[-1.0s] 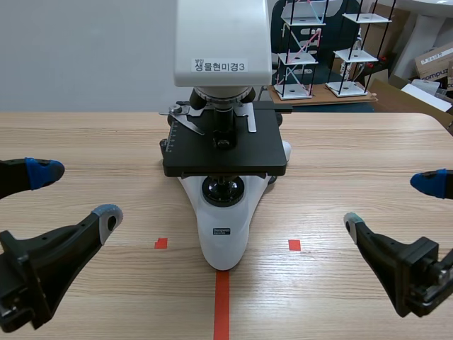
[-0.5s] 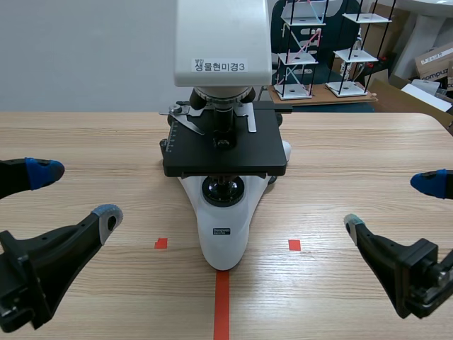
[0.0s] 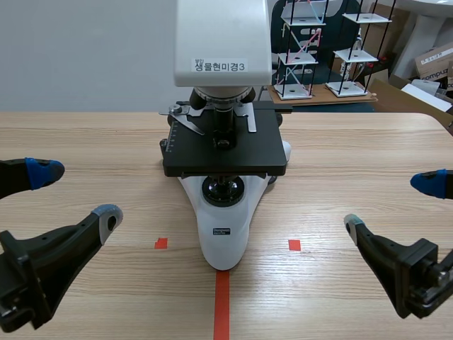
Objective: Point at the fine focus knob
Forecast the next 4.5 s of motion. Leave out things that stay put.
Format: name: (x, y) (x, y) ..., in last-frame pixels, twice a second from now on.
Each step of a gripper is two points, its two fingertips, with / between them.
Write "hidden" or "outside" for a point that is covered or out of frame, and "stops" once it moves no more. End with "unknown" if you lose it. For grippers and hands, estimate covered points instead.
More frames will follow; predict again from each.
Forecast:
robot's right gripper: (356, 219)/(419, 181) (371, 211)/(414, 185) (428, 183)/(429, 183) (427, 152)/(427, 152) (380, 112)/(381, 112) (360, 113)/(360, 112) stops

